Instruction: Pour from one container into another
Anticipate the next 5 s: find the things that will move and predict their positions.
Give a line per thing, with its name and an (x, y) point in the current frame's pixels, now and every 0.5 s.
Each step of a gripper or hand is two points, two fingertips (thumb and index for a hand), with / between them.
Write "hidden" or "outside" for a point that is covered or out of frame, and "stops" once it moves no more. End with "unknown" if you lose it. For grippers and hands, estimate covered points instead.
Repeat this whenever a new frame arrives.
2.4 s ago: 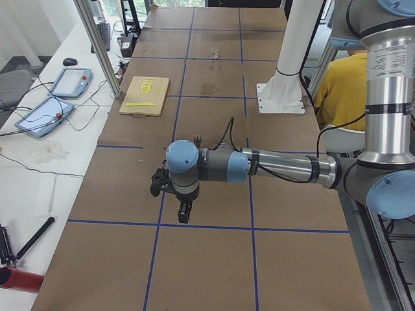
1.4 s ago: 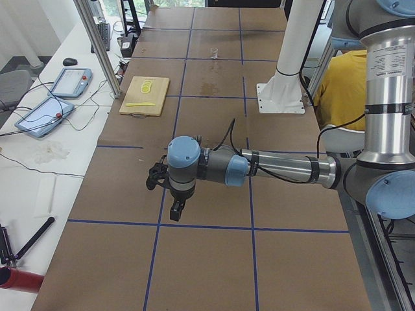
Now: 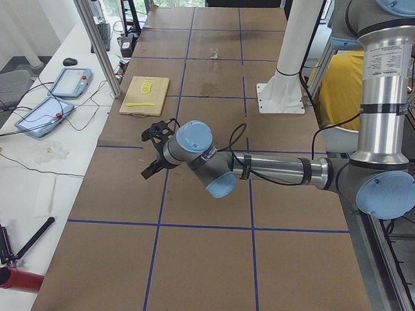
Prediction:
robot's left gripper: (151, 164)/(171, 152) (167, 142)/(181, 130) (178, 137)/(188, 123) (188, 138)/(195, 124) (194, 145)/(200, 131) (196, 152)/(202, 139) (197, 154)/(203, 141) (196, 154)/(201, 143) (196, 151)/(199, 144) stops

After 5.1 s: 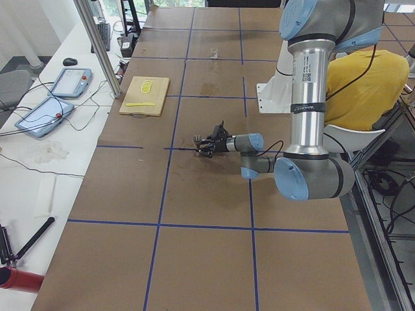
steel jigger: (197, 145) (197, 145) (197, 144) (196, 143) (197, 138) (199, 125) (202, 111) (207, 91) (205, 82) (204, 76) (206, 75)
robot's left gripper: (196, 150)/(198, 143) (195, 150)/(198, 143) (195, 149)/(198, 144) (196, 147)/(197, 144) (195, 142)/(196, 139) (195, 132)/(196, 129) (202, 110)/(204, 108) (206, 92)/(209, 91) (202, 80)/(205, 80) (201, 78)/(204, 78) (205, 76)/(209, 75)

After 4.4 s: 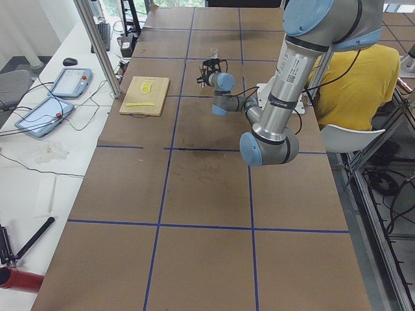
robot's right gripper: (206, 1)/outside (204, 3)/outside (205, 14)/(206, 9) (207, 27)/(208, 22) (210, 40)/(211, 34) (212, 47)/(214, 41) (213, 51)/(214, 44) (214, 54)/(214, 47) (213, 57)/(214, 49) (213, 59)/(214, 52) (212, 58)/(212, 53)

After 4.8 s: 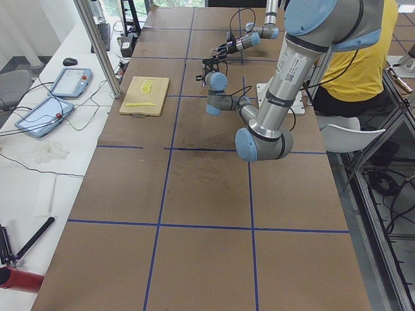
small clear glass cup: (214, 53) (212, 51) (210, 49) (208, 48) (205, 46) (202, 46) (200, 49) (198, 52) (201, 53) (203, 54) (205, 55)
robot's right gripper: (212, 58)/(213, 53) (212, 57)/(212, 53) (209, 54)/(209, 50) (205, 49)/(205, 45) (203, 48)/(201, 43) (200, 51)/(198, 45) (196, 55)/(194, 49) (196, 56)/(194, 49) (199, 59)/(197, 51) (203, 61)/(200, 53) (203, 60)/(200, 52)

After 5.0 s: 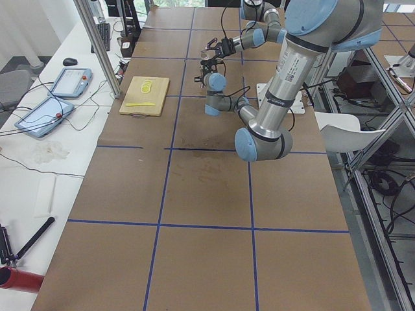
small clear glass cup: (205, 55) (204, 55) (203, 55) (203, 54) (202, 53) (201, 52) (201, 51) (201, 52) (200, 52) (199, 51) (197, 50)
reacher stick with green handle: hidden (64, 26) (62, 28) (59, 33) (57, 37) (54, 41) (49, 40) (37, 34) (25, 28) (39, 54) (59, 85)
person's hand: outside (65, 8)/(62, 10) (62, 12)/(59, 15) (57, 19)/(54, 22) (52, 26)/(50, 29) (48, 31)/(45, 34) (46, 32)/(43, 36) outside outside outside (37, 36)/(33, 44)
robot's right gripper: (203, 60)/(200, 52) (202, 60)/(200, 52) (201, 58)/(198, 50) (200, 57)/(197, 49) (199, 57)/(197, 48) (199, 56)/(197, 48) (199, 56)/(196, 48) (199, 57)/(196, 49) (199, 57)/(196, 49) (198, 56)/(195, 47) (196, 54)/(193, 46)

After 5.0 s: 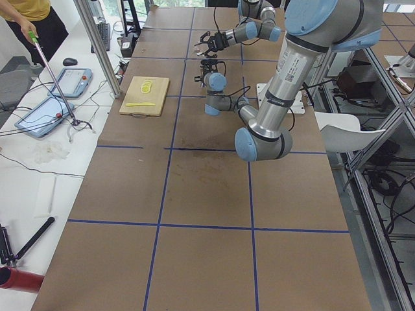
steel jigger: (202, 78) (200, 79) (198, 79) (199, 93) (201, 111) (203, 124) (204, 131) (205, 137) (205, 140) (204, 143) (206, 145)
reacher stick with green handle: (58, 84) (64, 93) (69, 101) (70, 104) stops
person's hand: (36, 35)/(32, 43) (41, 46)/(38, 53) (45, 57)/(43, 63) outside outside outside outside outside outside outside outside
robot's left gripper: (201, 78)/(204, 78) (201, 77)/(204, 77) (197, 79)/(200, 78) (195, 94)/(198, 93) (199, 115)/(202, 114) (199, 128)/(203, 126) (199, 137)/(202, 134) (203, 140)/(206, 137) (200, 144)/(202, 141) (200, 146)/(202, 143) (204, 148)/(206, 145)

